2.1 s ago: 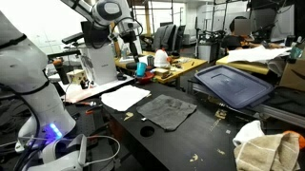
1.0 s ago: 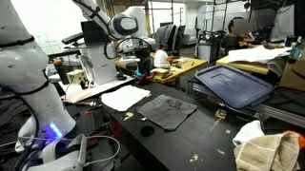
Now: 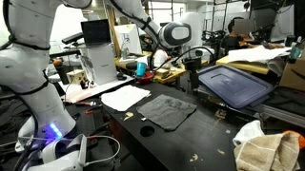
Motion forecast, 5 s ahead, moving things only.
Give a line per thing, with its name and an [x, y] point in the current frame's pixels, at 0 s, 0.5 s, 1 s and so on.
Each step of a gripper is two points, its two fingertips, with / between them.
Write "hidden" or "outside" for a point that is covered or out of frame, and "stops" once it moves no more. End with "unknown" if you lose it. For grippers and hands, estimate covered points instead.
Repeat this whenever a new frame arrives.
gripper: [196, 95]/[193, 89] [205, 107]/[205, 99] [207, 106]/[209, 99] [217, 118]/[219, 109] [244, 141]/[241, 127] [255, 145]/[246, 129] [259, 154]/[249, 140] [267, 148]/[263, 142] [250, 122]/[250, 122] [226, 126]/[225, 126] [245, 147]/[245, 147]

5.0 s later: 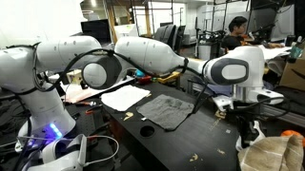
beige striped towel: [274, 156] [283, 157] [285, 157] [284, 156] [285, 156] [284, 156] [266, 154] [248, 152] [244, 152] stops
crumpled white cloth: [251, 138] [258, 144] [258, 143] [258, 142] [258, 143] [257, 144] [243, 141] [227, 138] [224, 139] stops
gripper: [245, 147]/[245, 147] [264, 154]/[260, 149] [275, 150]/[262, 136] [279, 146]/[268, 131] [285, 152]/[283, 148] [279, 157]/[279, 157] [260, 154]/[260, 154] [232, 147]/[232, 146] [216, 143]/[216, 143] [219, 136]/[219, 136] [225, 136]/[224, 136]

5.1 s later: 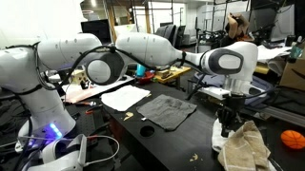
gripper: [225, 137]/[225, 137] [213, 142]/[213, 141] [206, 142]/[206, 141] [208, 140]/[208, 140] [220, 140]/[216, 137] [222, 141]/[214, 136] [222, 142]/[213, 135] [227, 140]/[210, 128] [235, 132]/[216, 123] [237, 134]/[218, 124] [231, 139]/[221, 133]

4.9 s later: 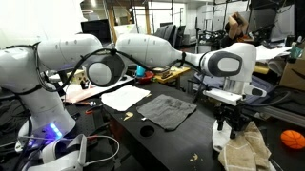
beige striped towel: [244, 150] [245, 147] [245, 144] [247, 140] [250, 134] [251, 130] stops
crumpled white cloth: [225, 136] [230, 137] [235, 138] [240, 135] [245, 130] [246, 126] [244, 125] stops
gripper: [232, 138]/[220, 130] [223, 140]/[222, 139] [226, 134]/[226, 134] [228, 127]/[228, 127] [232, 121]/[232, 121] [233, 115]/[232, 115] [228, 112]/[220, 107] [245, 107]/[226, 101] [253, 116]/[229, 114] [254, 129]/[229, 126] [250, 135]/[232, 132]

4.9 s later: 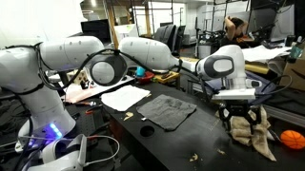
beige striped towel: [251, 130] [252, 131] [253, 132] [252, 132] [247, 133] [244, 136] [242, 139] [243, 139] [251, 134] [254, 130] [246, 125]
crumpled white cloth: [244, 123] [244, 124] [244, 125] [244, 125] [241, 126] [239, 127] [238, 127] stops
gripper: [253, 133]/[231, 130] [243, 140]/[236, 138] [241, 141]/[240, 141] [238, 142]/[237, 141] [228, 140]/[227, 140] [227, 146]/[226, 146] [233, 149]/[233, 149] [243, 143]/[242, 143] [252, 131]/[251, 131] [262, 105]/[261, 105] [260, 80]/[259, 80]

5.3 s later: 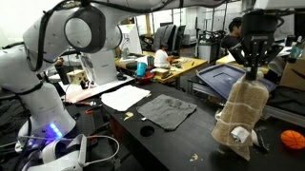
beige striped towel: [239, 117] [239, 124] [239, 130] [239, 136] [237, 137] [232, 142] [229, 149] [233, 150] [237, 151] stops
gripper: [252, 80]/[251, 80] [247, 97]/[246, 97] [251, 106]/[250, 106] [249, 107]/[248, 107] [247, 109]/[245, 109] [236, 119]/[234, 119] [240, 142]/[239, 141] [255, 150]/[253, 149] [261, 137]/[248, 136] [237, 116]/[217, 114] [218, 119]/[200, 115]

